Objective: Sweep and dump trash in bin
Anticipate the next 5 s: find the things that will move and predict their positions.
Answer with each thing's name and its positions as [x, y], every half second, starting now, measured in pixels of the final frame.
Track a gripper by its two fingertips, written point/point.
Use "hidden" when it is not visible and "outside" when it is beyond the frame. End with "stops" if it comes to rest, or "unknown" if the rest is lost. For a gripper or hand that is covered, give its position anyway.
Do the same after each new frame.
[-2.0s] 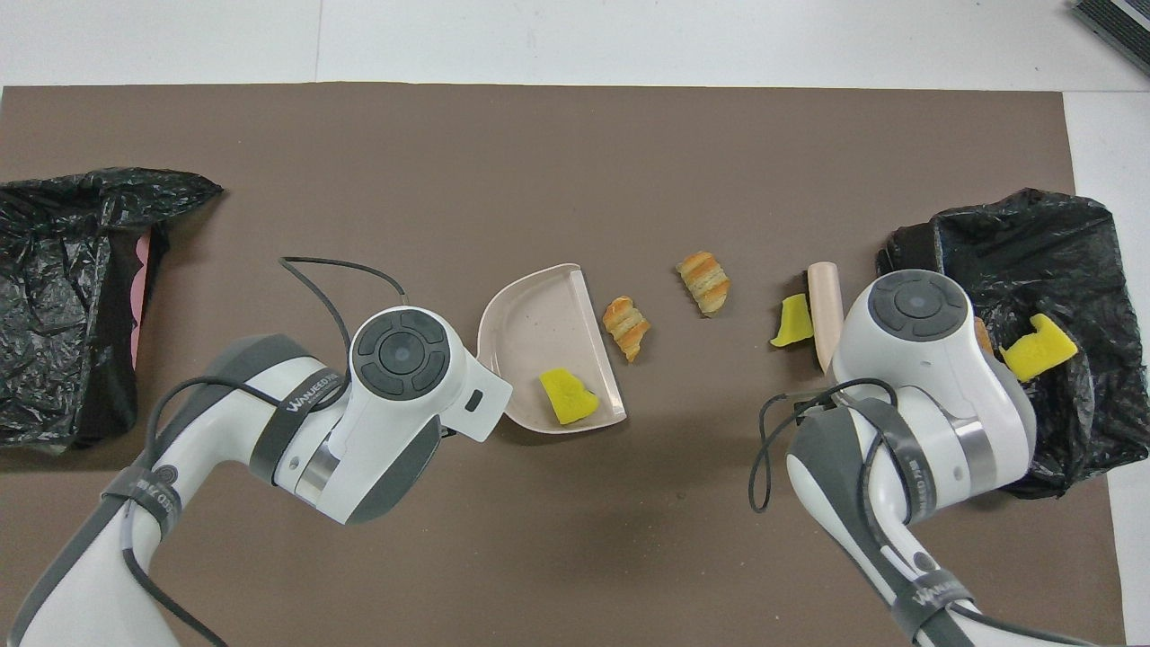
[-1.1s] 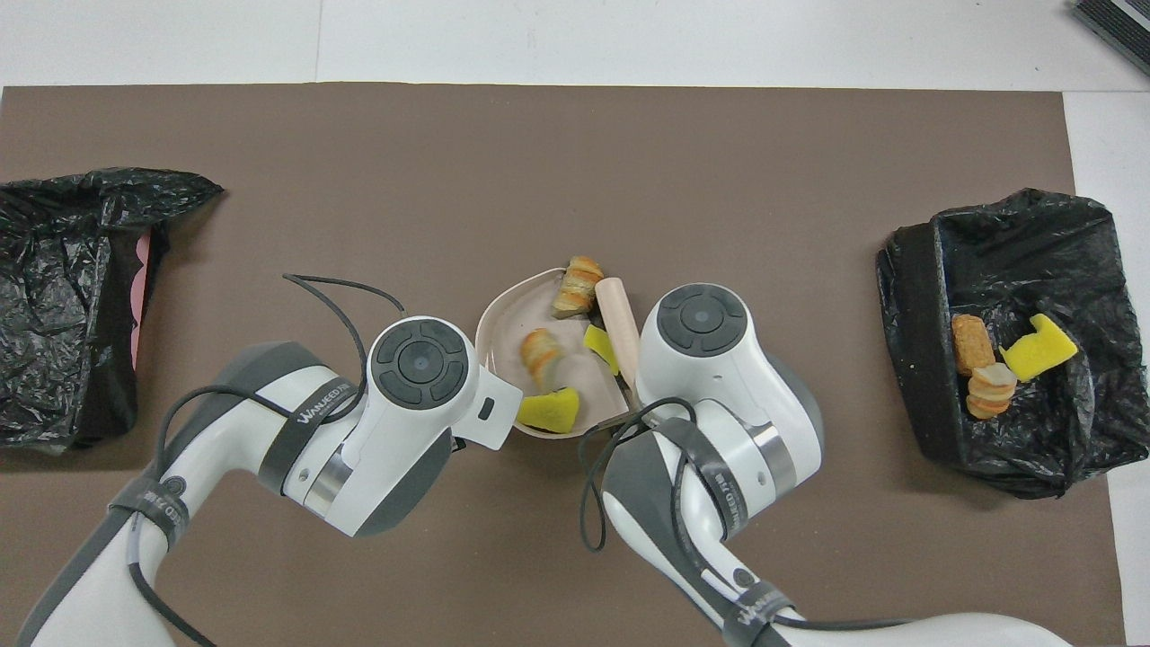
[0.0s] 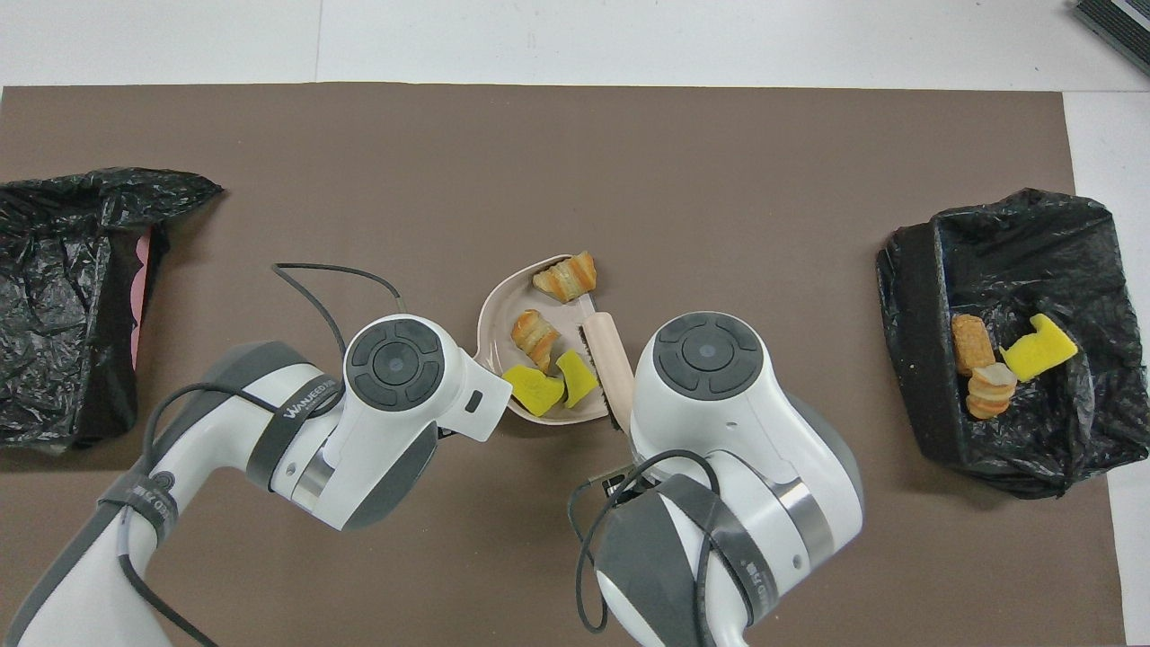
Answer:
beige dustpan: [530, 345] [460, 299] [359, 268] [210, 264] [101, 273] [51, 295] [14, 324] hidden hidden hidden [75, 282]
beige hand brush: [627, 403] [604, 457] [585, 510] [572, 544] [565, 554] [569, 555] stops
short croissant piece: [534, 336] [466, 292] [371, 261] [234, 256] [128, 264] [97, 271] hidden [8, 305] [11, 308] [9, 309] hidden
long striped bread piece: [566, 277] [504, 230] [414, 195] [278, 186] [173, 193] [98, 221] [39, 260] [48, 272] [52, 271] [52, 271] hidden
yellow sponge chunk: [532, 388] [454, 346] [350, 319] [208, 319] [101, 331] [68, 338] hidden hidden hidden hidden hidden
yellow sponge wedge: [577, 377] [503, 336] [401, 309] [260, 308] [154, 320] [76, 338] [7, 357] [13, 364] stops
robot's left gripper: [427, 369]/[421, 347] [368, 333]/[364, 310] [247, 300]/[244, 275] [93, 305]/[91, 279] outside outside outside outside outside outside outside
robot's right gripper: [667, 484]/[646, 489] [635, 506]/[613, 507] [598, 604]/[575, 605] [593, 637]/[572, 638] outside [590, 644]/[552, 645] [606, 566]/[536, 559] [701, 418]/[630, 397] [834, 324]/[752, 303] [1000, 301]/[894, 283] [1124, 308]/[1008, 289]

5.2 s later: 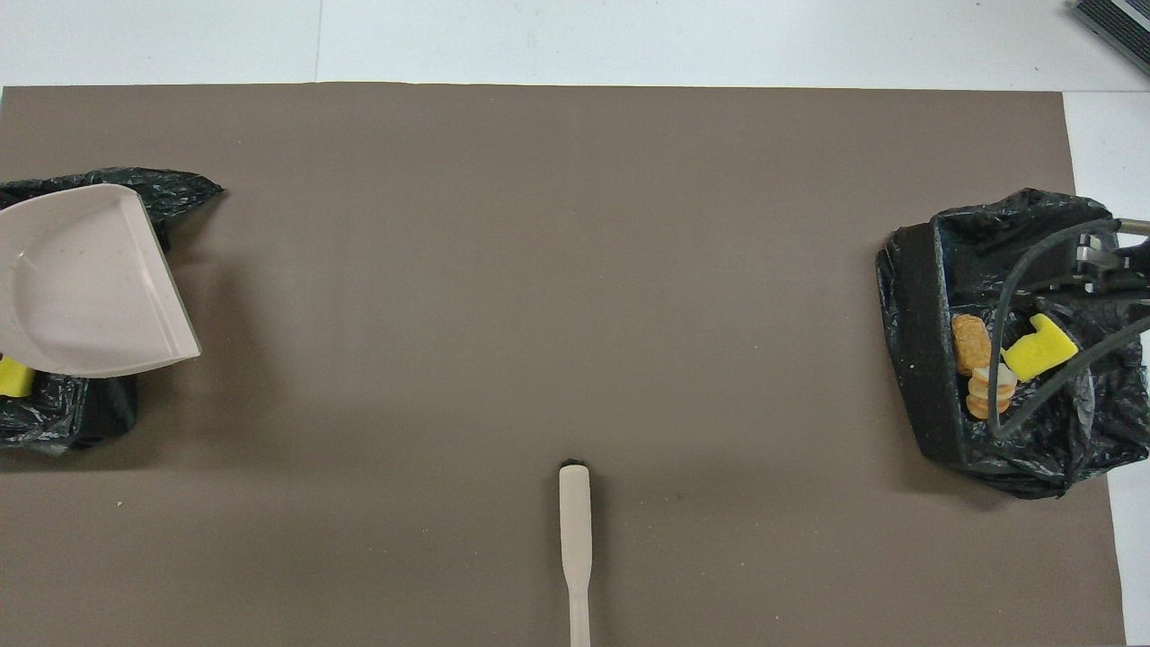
beige dustpan: [75, 282] [203, 262] [351, 260] [462, 264] [534, 263] [549, 265] [552, 269] stops
robot's left gripper: outside [102, 343]/[82, 322] [300, 365]/[274, 352] [424, 360]/[398, 351] [521, 350]/[498, 345] [547, 345]/[524, 343] [560, 344]/[509, 340] [495, 296]/[424, 301] [391, 250]/[316, 258] [272, 252]/[194, 252] [182, 252]/[100, 249]
robot's right gripper: [1130, 314]/[1014, 293] [1138, 332]/[1026, 313] stops

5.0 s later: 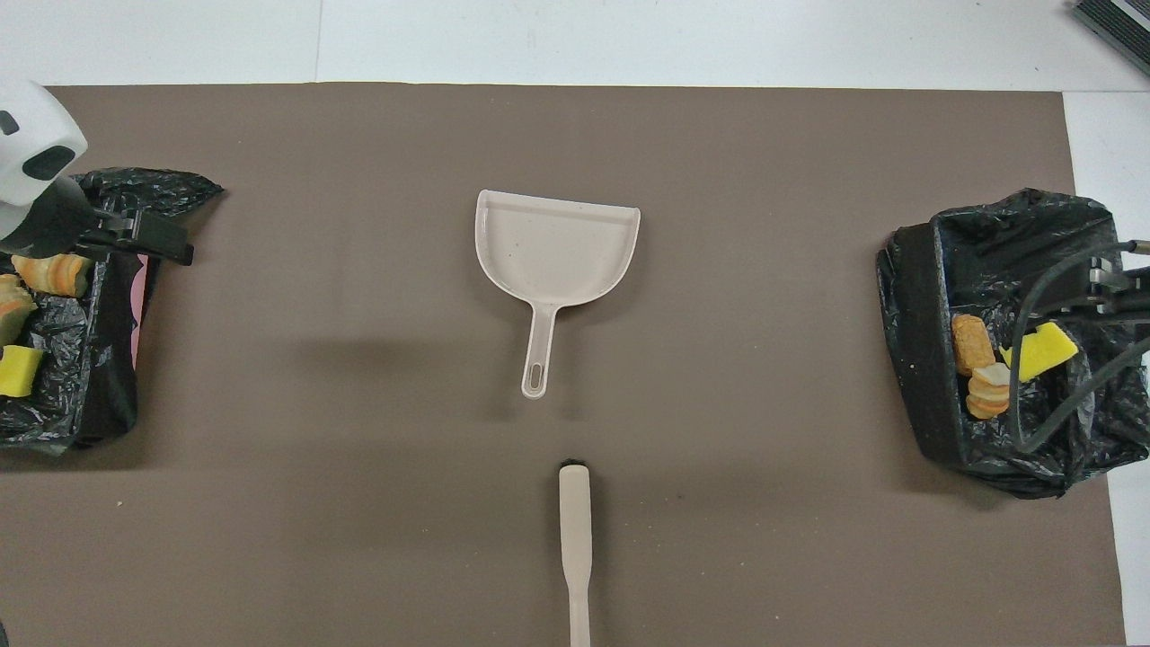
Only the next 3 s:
robot's left gripper: [181, 252]/[100, 249] [151, 251]/[61, 258] [128, 281]/[31, 284] [122, 289]/[24, 291] [115, 305]/[17, 301] [106, 307]/[5, 302] [103, 307]/[3, 302]

